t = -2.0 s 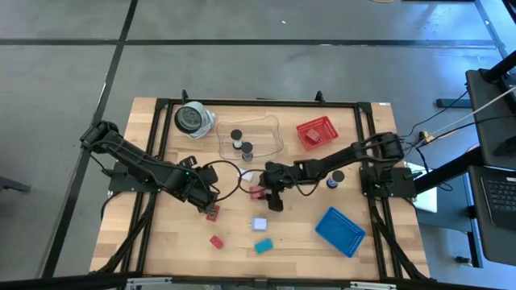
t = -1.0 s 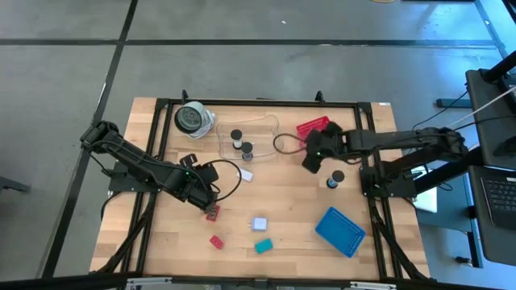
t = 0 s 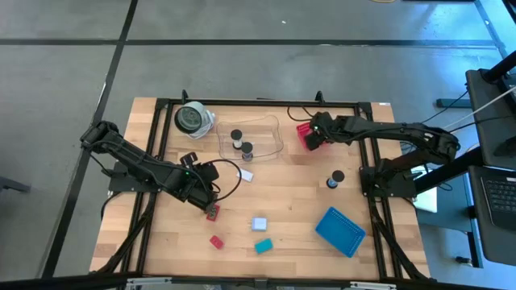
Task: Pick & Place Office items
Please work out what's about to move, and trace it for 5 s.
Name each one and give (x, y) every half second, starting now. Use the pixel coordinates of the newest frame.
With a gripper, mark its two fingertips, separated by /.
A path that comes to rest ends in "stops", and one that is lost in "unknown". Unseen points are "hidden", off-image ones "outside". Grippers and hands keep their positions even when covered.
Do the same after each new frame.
robot's left gripper: (208, 172)/(211, 179) (208, 171)/(212, 178) (208, 171)/(212, 178) (208, 171)/(212, 178) (213, 174)/(216, 182) (212, 178)/(215, 186) (208, 186)/(211, 193) stops
robot's right gripper: (316, 136)/(326, 131) (313, 136)/(323, 131) (311, 136)/(321, 131) (305, 138)/(317, 131) (293, 147)/(302, 137) (275, 204)/(273, 186) (261, 223)/(259, 202) (260, 234)/(256, 213) (258, 233)/(255, 216) (258, 231)/(257, 220) (265, 201)/(268, 190)

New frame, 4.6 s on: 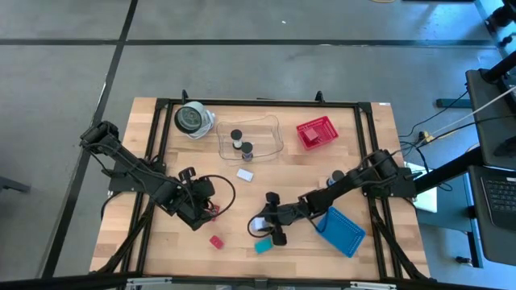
robot's left gripper: (207, 190)/(209, 198) (209, 187)/(211, 195) (211, 182)/(213, 190) (211, 180)/(214, 188) (211, 180)/(214, 188) (211, 180)/(214, 188) (211, 181)/(214, 188) (212, 184)/(214, 192) (219, 234)/(216, 242) (222, 245)/(215, 258) (222, 240)/(214, 253)
robot's right gripper: (258, 229)/(256, 217) (273, 190)/(277, 179) (317, 141)/(327, 134) (328, 123)/(339, 119) (326, 123)/(336, 118) (320, 131)/(329, 125) (317, 131)/(328, 124) (316, 133)/(329, 124) (311, 137)/(323, 128) (309, 141)/(321, 132) (309, 141)/(321, 132)

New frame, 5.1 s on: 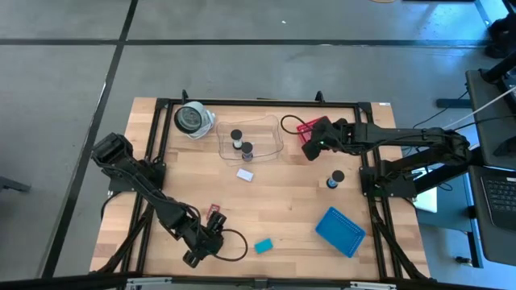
red rectangular block: hidden hidden hidden (231, 224) (257, 190) (268, 189) (274, 182) (277, 180) (286, 162) (296, 141) (306, 127)
robot's left gripper: (223, 240)/(214, 253) (223, 238)/(215, 251) (218, 239)/(214, 245) (231, 219)/(229, 225) (254, 182)/(255, 190) (265, 184)/(266, 192) (272, 178)/(273, 186) (274, 176)/(275, 185) (274, 171)/(275, 184) (257, 145)/(267, 163) (241, 143)/(254, 158)
robot's right gripper: (309, 141)/(321, 132) (308, 141)/(321, 132) (308, 141)/(321, 132) (306, 146)/(317, 135) (284, 169)/(287, 151) (278, 188)/(276, 166) (278, 189)/(276, 167) (277, 184)/(276, 169) (277, 181)/(276, 172) (283, 149)/(287, 141) (311, 132)/(316, 128)

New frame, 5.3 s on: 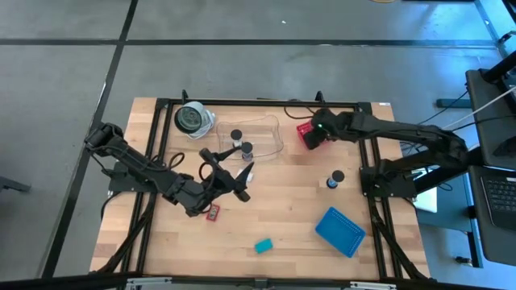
robot's left gripper: (240, 147)/(253, 162) (233, 150)/(246, 164) (232, 150)/(246, 165) (228, 151)/(242, 165) (258, 179)/(262, 199) (239, 194)/(243, 210) (231, 204)/(234, 222) stops
robot's right gripper: (315, 131)/(320, 128) (319, 133)/(325, 130) (320, 131)/(327, 127) (317, 134)/(328, 127) (312, 136)/(323, 128) (286, 194)/(283, 177) (271, 229)/(264, 213) (268, 251)/(259, 237) (265, 257)/(256, 243) (265, 248)/(259, 235) (265, 244)/(261, 236)

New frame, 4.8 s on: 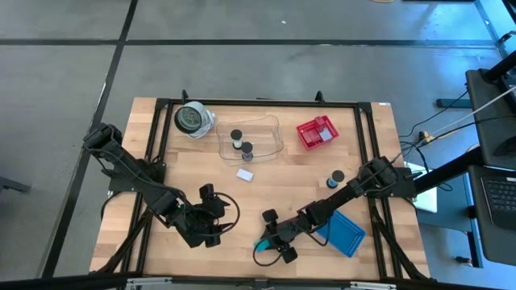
teal eraser: (263, 245) (270, 231) hidden hidden hidden hidden hidden hidden hidden (338, 229) (338, 229)
robot's left gripper: (230, 205)/(233, 223) (230, 204)/(233, 221) (235, 192)/(238, 209) (236, 178)/(241, 194) (235, 178)/(240, 194) (234, 183)/(238, 199) (204, 194)/(213, 205) (211, 197)/(221, 206) (210, 202)/(221, 211) (208, 205)/(217, 213) (215, 209)/(220, 215)
robot's right gripper: (264, 245)/(261, 237) (271, 234)/(269, 225) (323, 226)/(325, 219) (340, 235)/(344, 228) (338, 235)/(343, 226) (338, 239)/(344, 227) (341, 240)/(345, 226) (332, 233)/(337, 218) (327, 227)/(331, 212) (324, 225)/(328, 210) (324, 224)/(328, 210)

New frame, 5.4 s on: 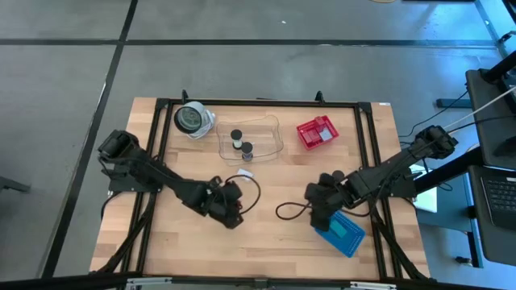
small red labelled box: hidden (263, 186) (279, 173) (283, 147) (286, 145) (288, 143) (290, 142) (293, 137) (292, 140) (289, 177) (320, 219)
robot's left gripper: (236, 197)/(240, 204) (264, 180)/(268, 190) (281, 164)/(286, 174) (284, 134)/(291, 145) (286, 133)/(292, 144) (286, 132)/(292, 143) (285, 132)/(292, 143) (270, 115)/(284, 131) (248, 114)/(263, 126) (265, 147)/(275, 164) (267, 174)/(272, 193)
robot's right gripper: (308, 213)/(312, 198) (285, 204)/(287, 187) (289, 190)/(295, 173) (288, 158)/(300, 143) (276, 155)/(287, 137) (279, 148)/(286, 139) (284, 141)/(287, 138) (289, 136)/(292, 133) (297, 133)/(300, 130) (285, 180)/(286, 176) (324, 228)/(325, 225)

